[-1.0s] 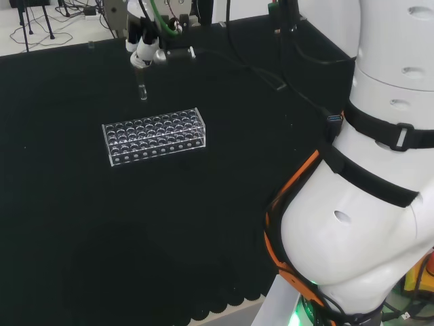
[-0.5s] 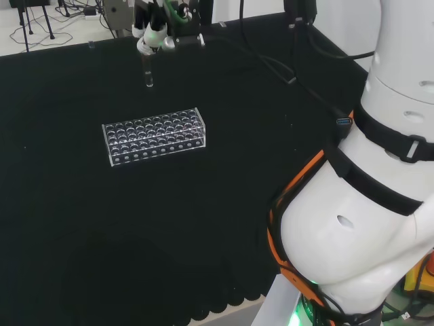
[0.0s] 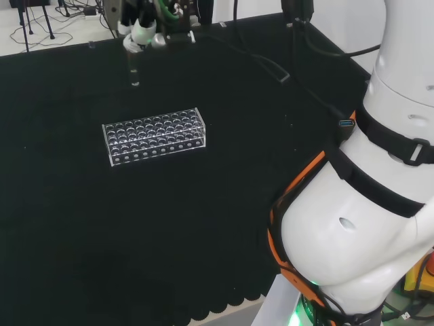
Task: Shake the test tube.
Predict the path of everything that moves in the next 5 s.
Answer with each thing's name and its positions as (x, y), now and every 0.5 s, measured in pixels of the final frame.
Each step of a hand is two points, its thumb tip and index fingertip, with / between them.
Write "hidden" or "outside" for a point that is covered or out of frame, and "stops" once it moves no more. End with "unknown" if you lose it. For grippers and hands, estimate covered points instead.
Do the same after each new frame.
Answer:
clear test tube: (133, 62) (123, 62) (173, 67) (220, 63) (227, 59) (178, 64) (142, 67) (171, 63) (186, 59) (168, 64) (148, 72)
robot hand: (135, 43)/(124, 31) (125, 42)/(113, 31) (171, 48)/(160, 37) (215, 44)/(207, 34) (223, 40)/(216, 29) (175, 45)/(165, 34) (142, 49)/(129, 38) (169, 44)/(158, 34) (183, 40)/(173, 30) (166, 45)/(156, 34) (147, 53)/(136, 42)

